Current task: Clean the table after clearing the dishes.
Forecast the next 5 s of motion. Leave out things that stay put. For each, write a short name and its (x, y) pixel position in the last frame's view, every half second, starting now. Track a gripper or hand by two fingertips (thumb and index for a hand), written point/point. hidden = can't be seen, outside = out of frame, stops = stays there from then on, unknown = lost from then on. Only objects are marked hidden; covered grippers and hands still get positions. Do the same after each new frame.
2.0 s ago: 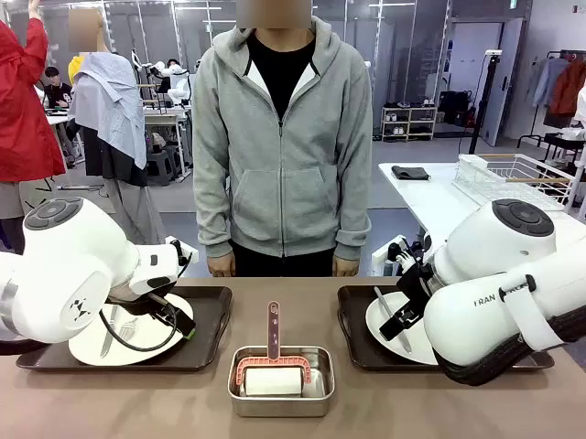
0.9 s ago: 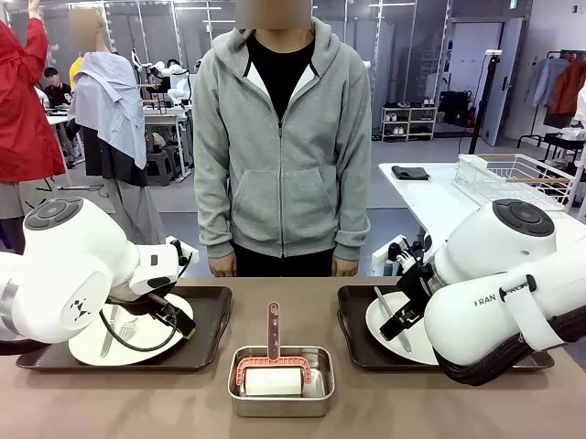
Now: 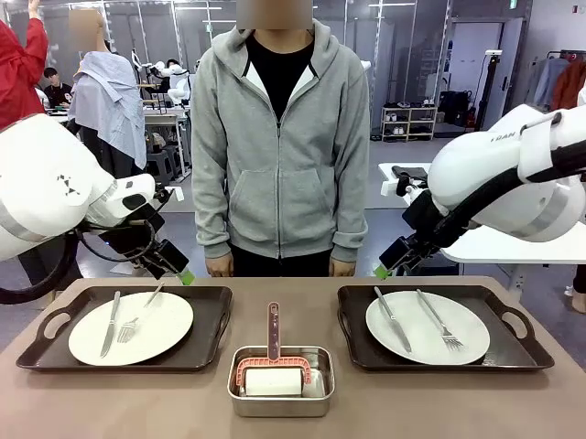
dark brown tray: (442, 328) (442, 328) (442, 328) (442, 328) (442, 328) (442, 328) (432, 317) (405, 288) (396, 243) (415, 204) (427, 194)
white plate: (428, 327) (428, 327) (428, 327) (428, 327) (428, 327) (428, 327) (419, 315) (398, 285) (395, 241) (412, 204) (423, 194)
silver knife: (393, 319) (393, 319) (393, 319) (393, 319) (393, 319) (393, 319) (389, 310) (378, 286) (387, 248) (409, 210) (423, 198)
silver fork: (439, 321) (439, 321) (439, 321) (439, 321) (439, 321) (439, 321) (429, 308) (403, 275) (392, 236) (409, 200) (422, 190)
hand on the left: (231, 273)/(225, 282) (230, 273)/(224, 282) (242, 271)/(237, 279) (253, 268)/(249, 276) (276, 266)/(272, 275) (327, 276)/(320, 292) (347, 286)/(337, 311) (350, 270)/(343, 298) (375, 236)/(376, 265) (410, 201)/(414, 223) (433, 196)/(435, 208)
hand on the right: (331, 273)/(338, 282) (330, 273)/(337, 282) (336, 269)/(343, 277) (343, 264)/(348, 273) (373, 258)/(379, 268) (474, 271)/(488, 285) (495, 284)/(509, 302) (437, 250)/(448, 262) (386, 211)/(399, 217) (388, 180)/(402, 182) outside
robot's left gripper: (189, 281)/(164, 275) (89, 223)/(87, 247) outside outside stops
robot's right gripper: (407, 267)/(380, 274) (503, 254)/(488, 227) outside outside outside outside outside outside outside outside outside

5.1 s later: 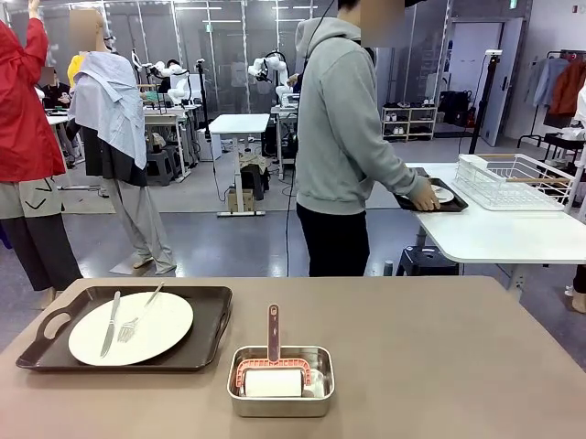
silver knife: (425, 197) (430, 197) (431, 197) (434, 197) hidden hidden hidden hidden hidden hidden (474, 168)
dark grey cloth: (410, 173) hidden hidden hidden hidden (443, 152) hidden hidden hidden hidden hidden
hand on the left: (437, 197)/(439, 207) (452, 191)/(454, 204) (446, 188)/(445, 198) (425, 191)/(431, 194) outside outside outside outside outside outside outside
robot's right gripper: (581, 260)/(578, 220) (442, 258)/(427, 229) (406, 276)/(386, 255) (413, 274)/(393, 252) (365, 272)/(344, 264) (326, 283)/(314, 286) (299, 302)/(293, 301) (299, 311)/(293, 313) (299, 311)/(294, 313) (291, 326)/(289, 329) (284, 327)/(284, 330)

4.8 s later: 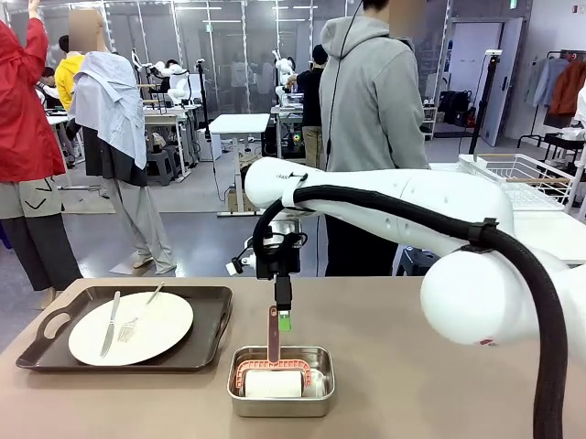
pink lint roller: (274, 360) (274, 360) (274, 363) (274, 363) (274, 362) (274, 355) (277, 325) (291, 288) (305, 252) (329, 256) (356, 290)
white plate: hidden hidden (436, 193) (436, 193) (436, 193) (436, 193) hidden hidden hidden hidden (442, 168)
dark grey cloth: hidden hidden (434, 166) (434, 165) (420, 166) (413, 165) hidden hidden hidden hidden hidden
hand on the left: outside outside outside outside (461, 135)/(462, 141) (464, 132)/(468, 138) (463, 149)/(466, 153) (457, 162)/(461, 166) (452, 175)/(457, 179) outside outside
robot's right gripper: (286, 328)/(285, 331) (282, 328)/(282, 330) (277, 336)/(277, 339) (278, 344)/(278, 344) (278, 341)/(278, 341) (278, 336)/(278, 337) (280, 292)/(276, 293) (300, 233)/(294, 231) (315, 208)/(307, 205) (347, 234)/(337, 232) (380, 270)/(369, 266)

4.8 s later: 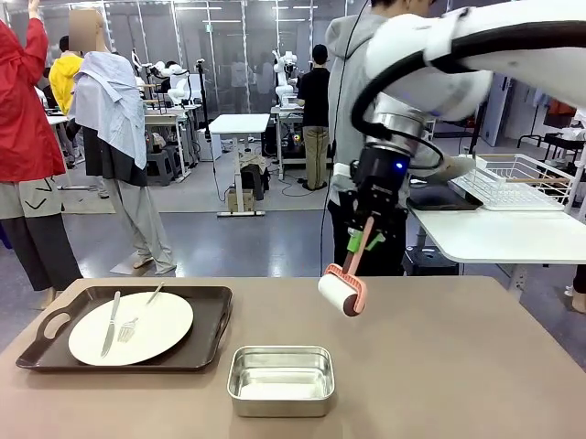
pink lint roller: (347, 275) (370, 311) (393, 347) (379, 337) (367, 333) (368, 338) (374, 343) (401, 343) (456, 339) (500, 336) (522, 318)
white plate: (444, 169) (438, 166) (432, 163) (435, 158) (457, 149) (537, 123) (540, 157) (537, 162) stops
dark grey cloth: hidden hidden (438, 145) (429, 152) (420, 160) (412, 165) (408, 166) hidden (412, 172) stops
hand on the left: outside outside outside outside (467, 137)/(472, 143) (536, 116)/(540, 122) (535, 143)/(540, 150) (502, 181)/(506, 189) (418, 214)/(410, 223) (385, 225)/(375, 232) (397, 224)/(388, 231)
hand on the right: outside outside outside outside outside outside outside outside (414, 173)/(425, 172) (409, 169)/(419, 168) (401, 163)/(409, 161)
robot's right gripper: (364, 252)/(353, 249) (426, 340)/(416, 335) (420, 328)/(411, 323) (412, 321)/(403, 316) (389, 323)/(381, 315) (392, 330)/(384, 324) (394, 338)/(387, 331) (423, 335)/(416, 328) (486, 325)/(478, 320) (525, 321)/(515, 318) (542, 305)/(531, 303)

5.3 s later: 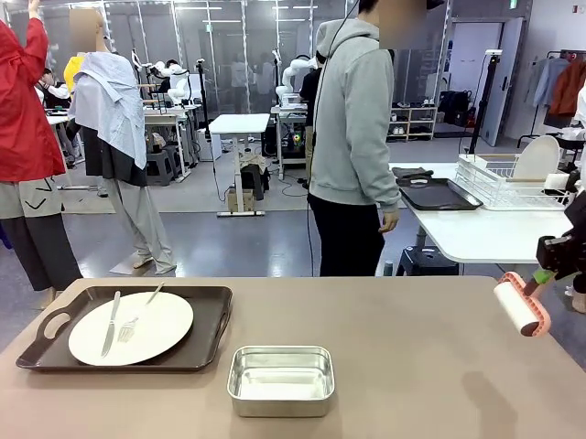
pink lint roller: (529, 296) (528, 309) (527, 309) (523, 305) (449, 284) (328, 286) (287, 333) (288, 324) (281, 333) (281, 343) (280, 352)
hand on the left: (396, 223)/(386, 231) (320, 244)/(312, 251) (241, 253)/(236, 261) (235, 251)/(232, 259) (255, 255)/(251, 264) (259, 260)/(255, 269) (245, 264)/(242, 271) (219, 267)/(215, 275) (217, 268)/(213, 275) (220, 268)/(216, 275) (223, 268)/(219, 275)
hand on the right: outside (371, 222)/(374, 230) (344, 243)/(346, 252) (333, 256)/(335, 265) (345, 263)/(348, 271) (353, 267)/(357, 274) (346, 271)/(351, 278) (324, 271)/(328, 278) (318, 271)/(321, 278) outside outside
robot's right gripper: (550, 281)/(538, 280) (549, 296)/(538, 294) (548, 292)/(536, 290) (548, 292)/(536, 290) (468, 248)/(459, 251) (310, 263)/(306, 272) (286, 313)/(286, 324) (291, 300)/(291, 311) (282, 312)/(282, 322) (287, 329)/(285, 346) (279, 325)/(276, 350)

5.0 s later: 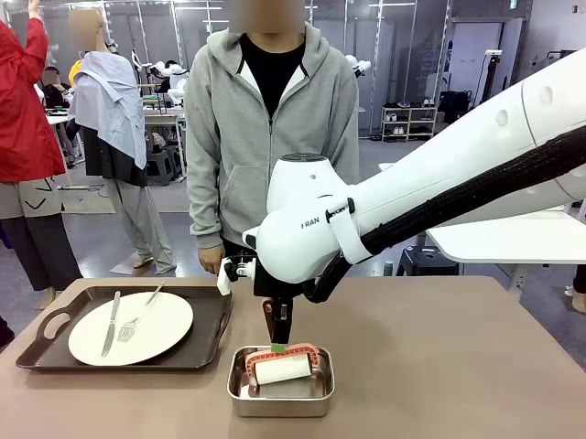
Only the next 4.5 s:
hand on the left: (223, 268)/(219, 275) (225, 268)/(221, 275) (225, 268)/(221, 275) (225, 268)/(221, 275) (225, 269)/(220, 277) (224, 270)/(219, 277) (226, 269)/(222, 277) (231, 268)/(227, 276) (236, 267)/(232, 275) (201, 265)/(195, 273)
hand on the right: outside outside outside outside outside outside (328, 272)/(333, 280) (337, 273)/(343, 282) (347, 275)/(352, 284) (325, 274)/(331, 283)
robot's right gripper: (279, 325)/(276, 350) (289, 300)/(285, 333) (298, 291)/(293, 324) (297, 291)/(291, 325) (297, 291)/(291, 324) (297, 292)/(291, 324) (376, 243)/(355, 249) (558, 263)/(538, 237) outside outside

